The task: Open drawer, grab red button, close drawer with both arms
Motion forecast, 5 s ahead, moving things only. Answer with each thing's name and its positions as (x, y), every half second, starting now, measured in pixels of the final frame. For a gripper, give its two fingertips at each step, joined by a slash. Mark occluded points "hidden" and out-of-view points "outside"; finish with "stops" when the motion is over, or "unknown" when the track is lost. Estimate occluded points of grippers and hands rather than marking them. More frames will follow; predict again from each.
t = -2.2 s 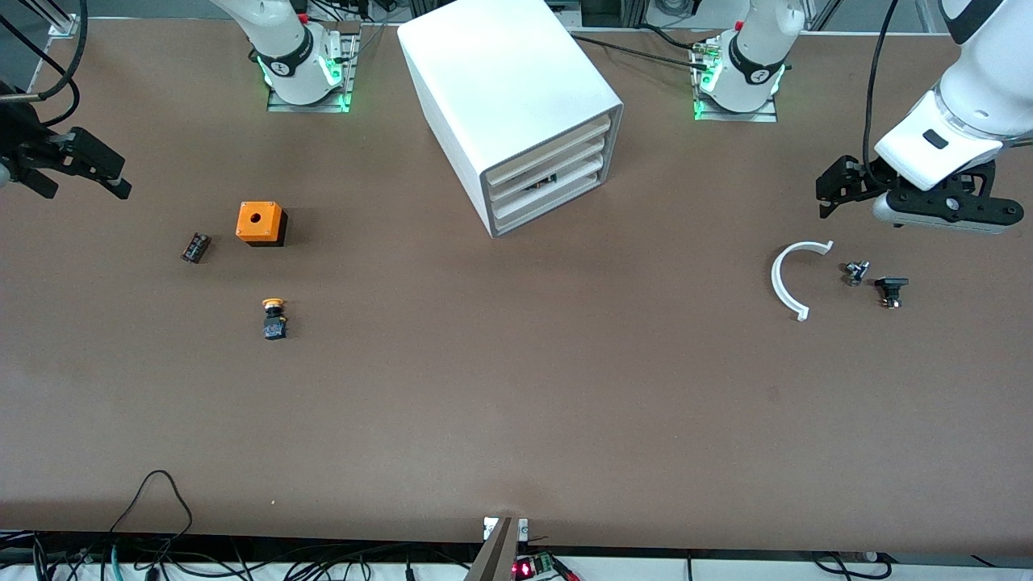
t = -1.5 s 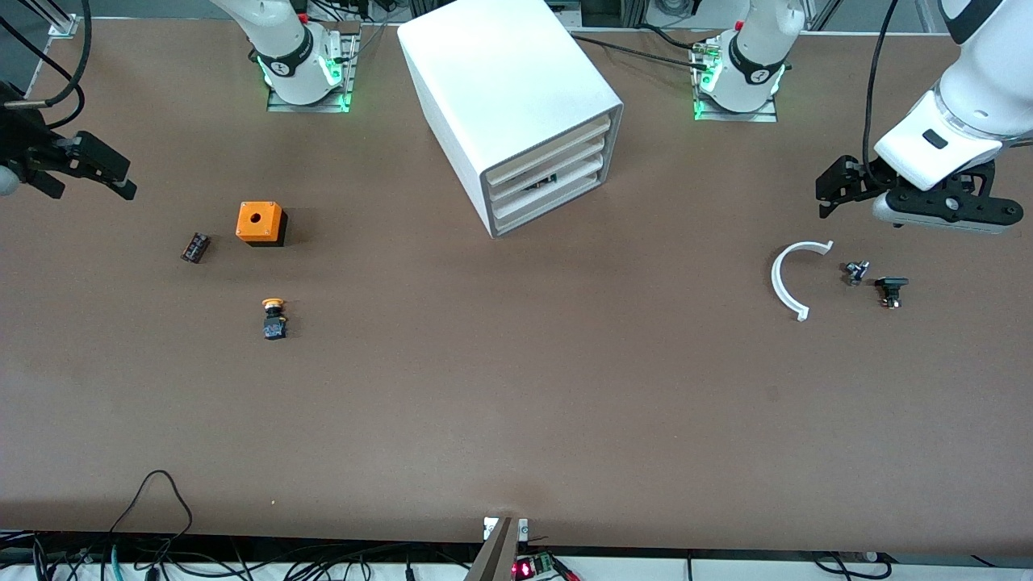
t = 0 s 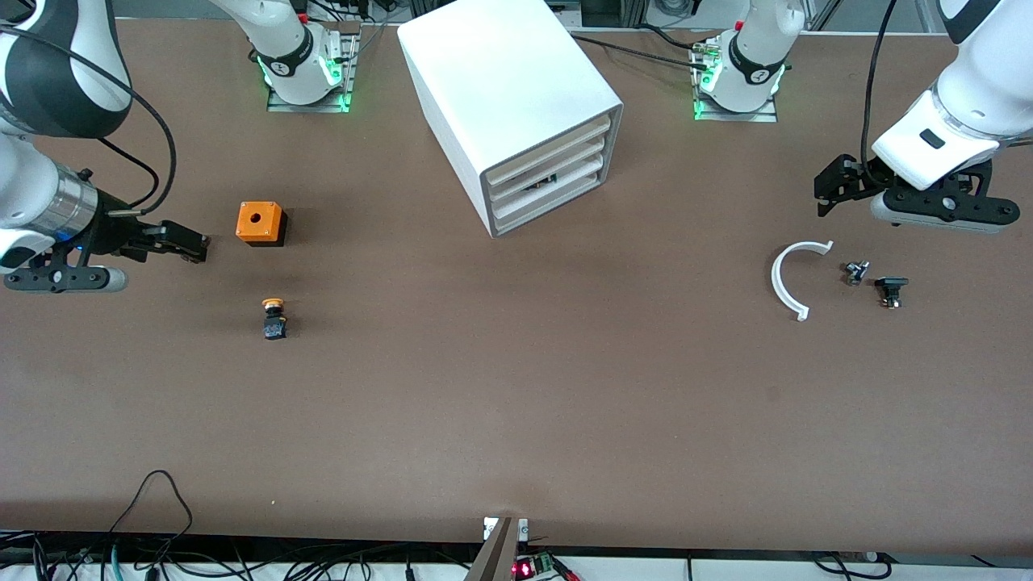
white drawer: (525, 129) (525, 129) (525, 129) (525, 129) (525, 129) (525, 130) (526, 133) (528, 135) (540, 155) (554, 176) (566, 197)
robot's left gripper: (822, 212)/(889, 220) (814, 201)/(879, 210) (746, 180)/(796, 199) (667, 191)/(694, 216) (610, 180)/(619, 202) (583, 159)/(586, 177) (566, 152)/(567, 165) (567, 161)/(568, 165) (599, 207)/(600, 211) (614, 229)/(616, 238) (650, 230)/(665, 258)
robot's right gripper: (146, 256)/(201, 256) (174, 270)/(228, 267) (194, 278)/(248, 274) (227, 280)/(280, 279) (244, 277)/(298, 280) (268, 280)/(322, 288) (298, 278)/(349, 292) (315, 275)/(363, 298) (355, 277)/(398, 310) (430, 263)/(465, 303) (508, 240)/(539, 279)

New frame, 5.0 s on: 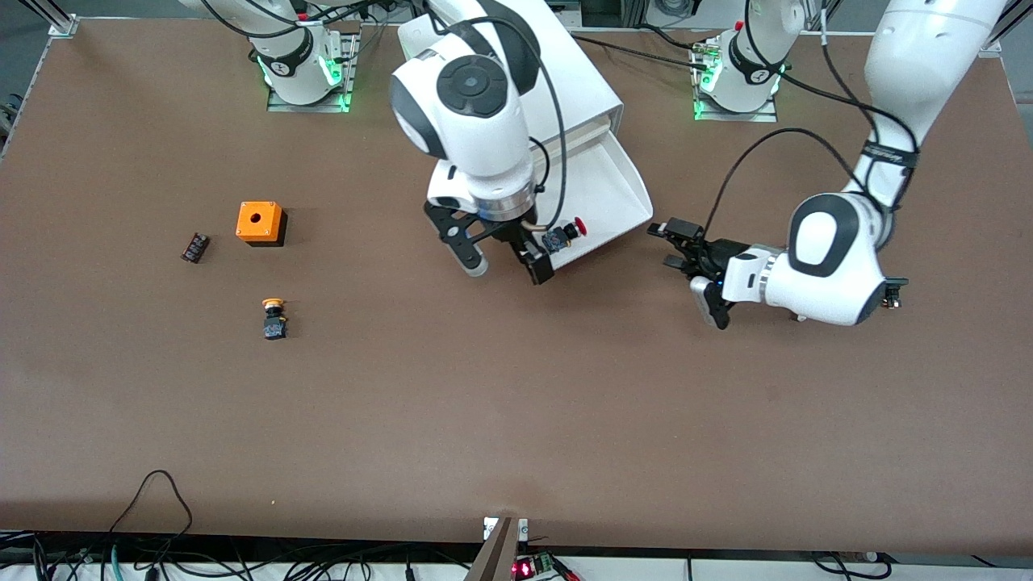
white drawer: (566, 197) (566, 197) (566, 197) (566, 197) (566, 197) (566, 197) (566, 197) (563, 192) (554, 178) (544, 163) (527, 134)
red button: (563, 236) (563, 236) (563, 236) (563, 236) (563, 233) (538, 231) (467, 256) (386, 283) (348, 295) (310, 307) (309, 311)
robot's left gripper: (647, 230)/(661, 258) (711, 230)/(740, 258) (766, 237)/(809, 266) (778, 240)/(824, 268) (799, 248)/(850, 276) (804, 263)/(861, 285) (738, 293)/(794, 293) (646, 302)/(691, 288) (595, 267)/(637, 251) (561, 229)/(603, 215) (539, 194)/(581, 183)
robot's right gripper: (506, 242)/(536, 281) (535, 226)/(564, 262) (541, 223)/(569, 257) (548, 234)/(561, 249) (544, 229)/(557, 243) (522, 230)/(538, 244) (440, 273)/(463, 281) (369, 306)/(392, 304) (309, 339)/(331, 332) (299, 324)/(319, 319) (293, 325)/(312, 322)

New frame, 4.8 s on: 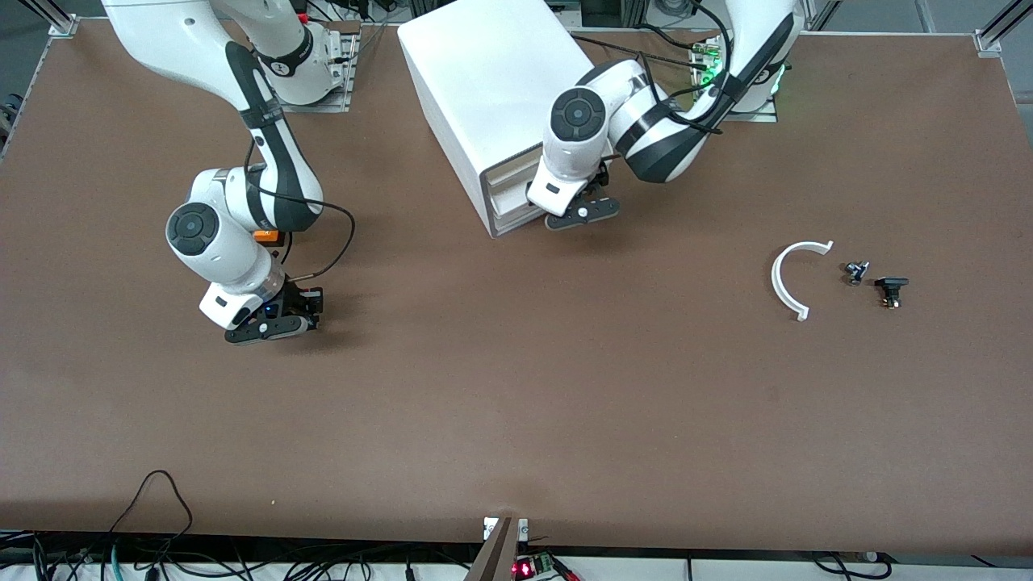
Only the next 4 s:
robot's left gripper: (543, 201)/(585, 190) (536, 190)/(578, 179) (586, 226)/(635, 216) (706, 252)/(765, 252) (809, 212)/(875, 214) (818, 205)/(884, 205) stops
robot's right gripper: (294, 322)/(313, 319) (297, 326)/(315, 324) (285, 328)/(321, 324) (211, 309)/(258, 306) (165, 262)/(213, 259) (114, 216)/(170, 213) (119, 177)/(179, 182) (114, 172)/(178, 177) (95, 163)/(161, 165)

